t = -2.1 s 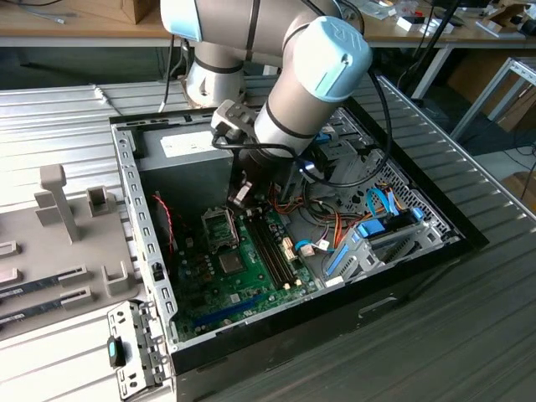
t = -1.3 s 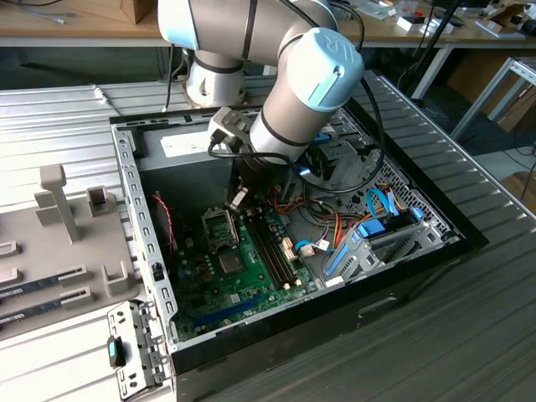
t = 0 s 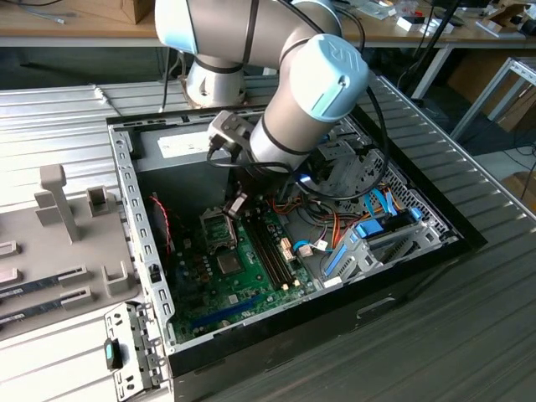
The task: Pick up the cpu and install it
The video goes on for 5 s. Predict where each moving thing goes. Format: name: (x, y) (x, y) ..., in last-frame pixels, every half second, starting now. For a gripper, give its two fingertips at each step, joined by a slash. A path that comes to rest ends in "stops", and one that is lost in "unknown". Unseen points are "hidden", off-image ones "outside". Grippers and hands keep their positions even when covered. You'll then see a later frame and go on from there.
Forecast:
gripper: (230, 212)/(229, 212) (230, 210)/(230, 211) (230, 206)/(230, 206) (230, 202)/(230, 203) (230, 201)/(230, 201) (230, 204)/(230, 205) (226, 207)/(226, 207) stops

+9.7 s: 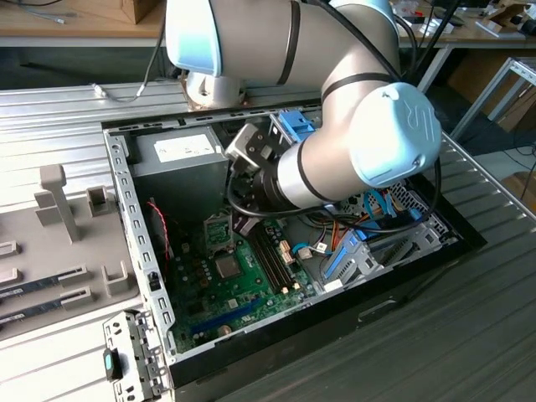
metal CPU socket load plate: (219, 234) (220, 234) (220, 234) (220, 236) (220, 237) (221, 238) (221, 239) (223, 248) (227, 267) stops
thin metal socket lever: (232, 231) (232, 231) (233, 232) (234, 233) (235, 235) (237, 238) (239, 241) (240, 243) (240, 245) (238, 240) (237, 237)
gripper: (235, 213)/(235, 213) (236, 211)/(236, 211) (237, 212)/(237, 212) (238, 213)/(238, 213) (240, 216)/(240, 217) (243, 221)/(242, 221) (244, 224)/(244, 225) (246, 228)/(246, 229) (246, 230)/(246, 230) (246, 227)/(246, 227) (246, 217)/(246, 217)

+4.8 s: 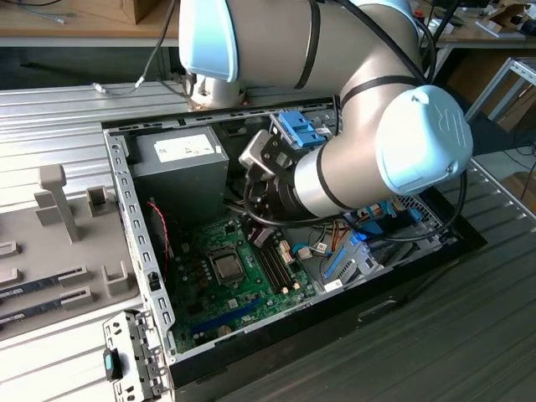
gripper: (246, 222)/(246, 222) (246, 216)/(246, 216) (245, 209)/(245, 209) (237, 205)/(236, 205) (228, 205)/(228, 206) (225, 208)/(224, 209) (228, 221)/(227, 221) (232, 233)/(232, 233) (234, 235)/(234, 235) (234, 234)/(234, 235) (240, 239)/(240, 239)

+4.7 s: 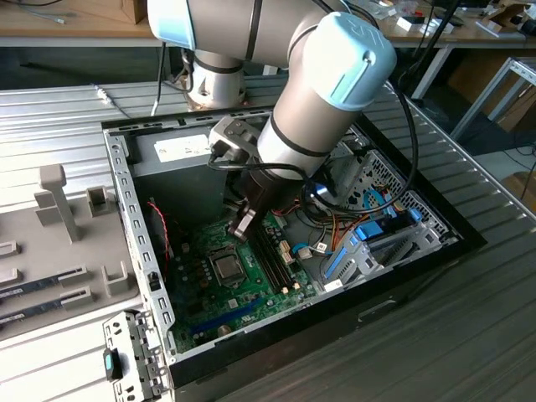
thin metal socket lever: (238, 242) (238, 243) (238, 245) (239, 246) (239, 249) (239, 251) (240, 255) (241, 257) (243, 259) stops
gripper: (236, 236)/(236, 236) (241, 241)/(241, 241) (243, 245)/(243, 245) (243, 249)/(243, 249) (242, 253)/(242, 253) (243, 257)/(243, 257) (245, 262)/(244, 262) (246, 269)/(246, 269) (247, 270)/(247, 270) (252, 270)/(252, 270) (252, 269)/(252, 269)

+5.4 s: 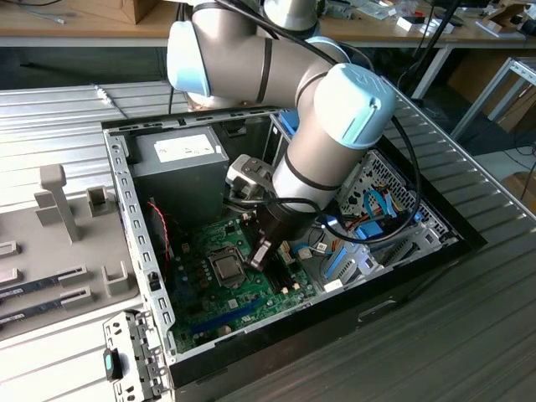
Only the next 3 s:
gripper: (251, 267)/(250, 267) (251, 263)/(251, 263) (253, 257)/(252, 258) (252, 252)/(252, 252) (250, 246)/(250, 246) (249, 236)/(249, 236) (249, 234)/(249, 235)

